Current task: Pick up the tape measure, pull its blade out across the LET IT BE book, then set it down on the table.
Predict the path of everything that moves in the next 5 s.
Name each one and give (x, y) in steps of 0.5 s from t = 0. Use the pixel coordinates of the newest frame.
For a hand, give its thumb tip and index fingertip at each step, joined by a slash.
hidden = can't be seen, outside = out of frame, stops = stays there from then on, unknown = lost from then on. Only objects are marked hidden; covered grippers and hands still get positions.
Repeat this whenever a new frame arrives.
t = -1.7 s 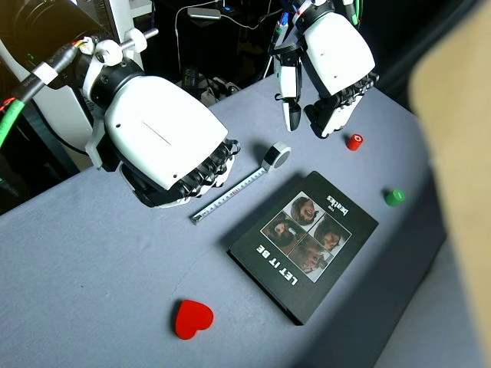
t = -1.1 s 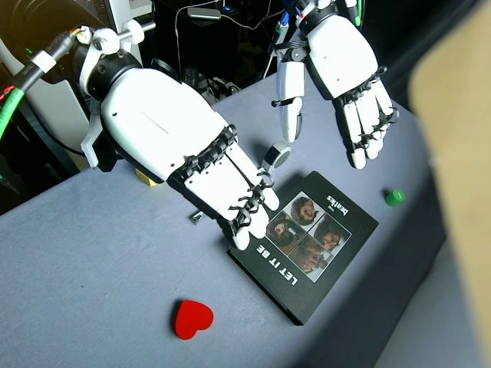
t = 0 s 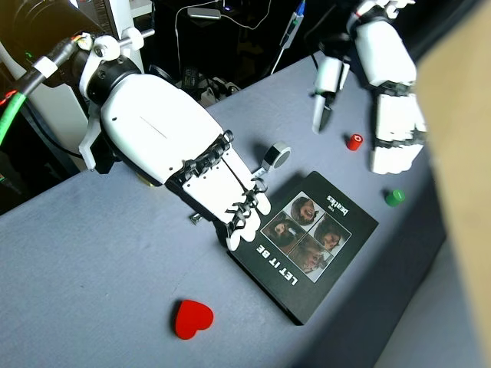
silver tape measure: (277, 156) (277, 156) (277, 156) (277, 156) (277, 156) (277, 156) (277, 156) (273, 152) (281, 148) (312, 145) (344, 146)
left robot hand: (213, 173)/(266, 210) (213, 171)/(265, 208) (212, 170)/(265, 206) (212, 168)/(264, 204) (212, 167)/(265, 202) (213, 166)/(265, 201) (213, 166)/(265, 200) (213, 164)/(264, 198) (216, 161)/(267, 194) (243, 157)/(290, 188) (295, 165)/(339, 192)
right robot hand: (317, 131)/(378, 170) (296, 130)/(346, 167) (276, 129)/(315, 165) (259, 129)/(289, 164) (258, 135)/(287, 169) (259, 139)/(287, 173) (262, 141)/(288, 175) (263, 143)/(279, 166) (274, 140)/(284, 161) (304, 136)/(317, 161) (334, 140)/(349, 163)

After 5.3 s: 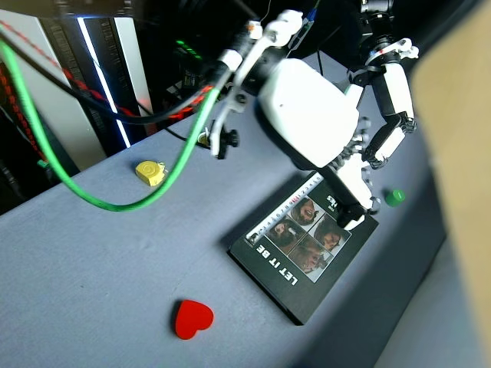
left robot hand: (325, 177)/(371, 203) (312, 187)/(352, 211) (298, 198)/(334, 220) (290, 203)/(324, 224) (286, 206)/(320, 226) (284, 210)/(319, 230) (283, 215)/(320, 236) (281, 221)/(319, 243) (274, 227)/(313, 249) (277, 220)/(316, 241) (278, 219)/(317, 240)

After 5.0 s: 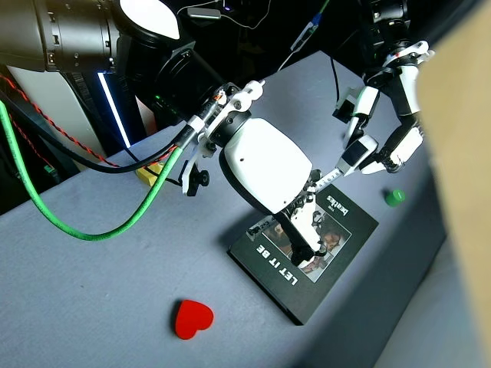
left robot hand: (278, 219)/(317, 240) (277, 218)/(288, 229) (276, 217)/(285, 228) (265, 235)/(274, 246) (264, 253)/(273, 265) (258, 282)/(267, 295) (252, 313)/(261, 328) (247, 326)/(257, 341) (244, 326)/(254, 341) (235, 325)/(285, 355) (274, 251)/(346, 325)

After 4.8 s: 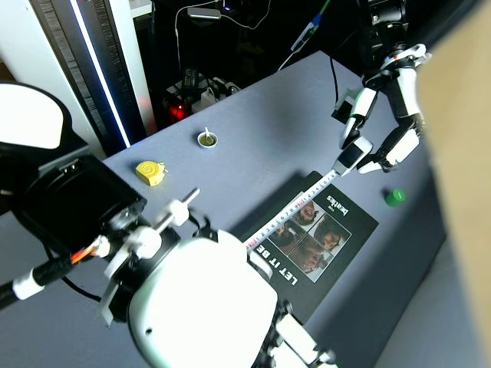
silver tape measure: (354, 155) (375, 162) (376, 162) (376, 163) (372, 163) (368, 164) (368, 165) (360, 158) (335, 141) (309, 124) (307, 139)
left robot hand: (268, 276)/(332, 366) (284, 215)/(367, 264) (275, 203)/(343, 249) (269, 193)/(325, 236) (270, 191)/(328, 230) (271, 188)/(331, 224) (272, 185)/(332, 219) (271, 183)/(331, 217) (269, 182)/(328, 216) (266, 180)/(325, 214) (265, 179)/(324, 211)
right robot hand: (343, 147)/(361, 170) (362, 153)/(383, 176) (363, 153)/(384, 175) (363, 154)/(384, 175) (361, 156)/(379, 176) (357, 157)/(373, 176) (357, 157)/(374, 177) (349, 151)/(366, 171) (324, 135)/(339, 155) (298, 119)/(311, 139) (298, 132)/(311, 152)

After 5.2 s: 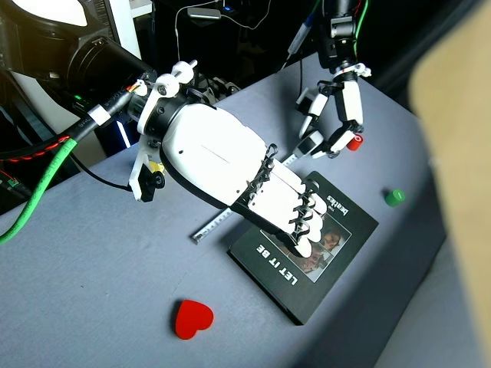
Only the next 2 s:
silver tape measure: (309, 143) (309, 159) stops
left robot hand: (264, 179)/(323, 209) (264, 179)/(322, 209) (258, 178)/(304, 202) (253, 177)/(285, 194) (247, 176)/(266, 186)
right robot hand: (301, 136)/(314, 156) (308, 137)/(331, 165) (328, 144)/(353, 161) (349, 150)/(376, 157) (369, 156)/(399, 153)

